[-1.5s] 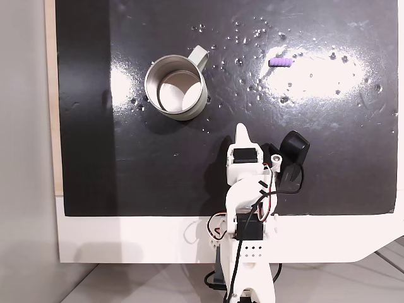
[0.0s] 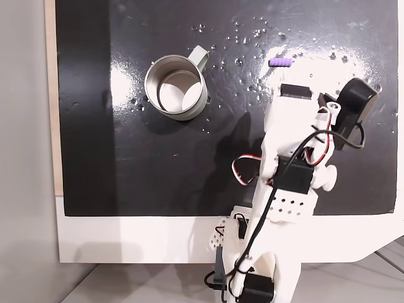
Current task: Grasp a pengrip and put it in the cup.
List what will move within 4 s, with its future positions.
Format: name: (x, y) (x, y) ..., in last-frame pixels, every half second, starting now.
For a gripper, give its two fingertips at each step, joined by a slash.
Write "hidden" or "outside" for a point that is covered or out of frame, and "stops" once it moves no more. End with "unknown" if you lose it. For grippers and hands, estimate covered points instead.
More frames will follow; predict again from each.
purple pen grip: (281, 62) (281, 62) hidden (281, 62) (283, 62) (278, 52) (268, 34) hidden hidden
white robot gripper: (292, 64)/(291, 69) (294, 45)/(292, 60) (290, 46)/(285, 70) (286, 51)/(282, 71) (285, 56)/(283, 68) (282, 46)/(280, 56) (276, 27)/(276, 38) (185, 53)/(188, 63) (168, 82)/(172, 91)

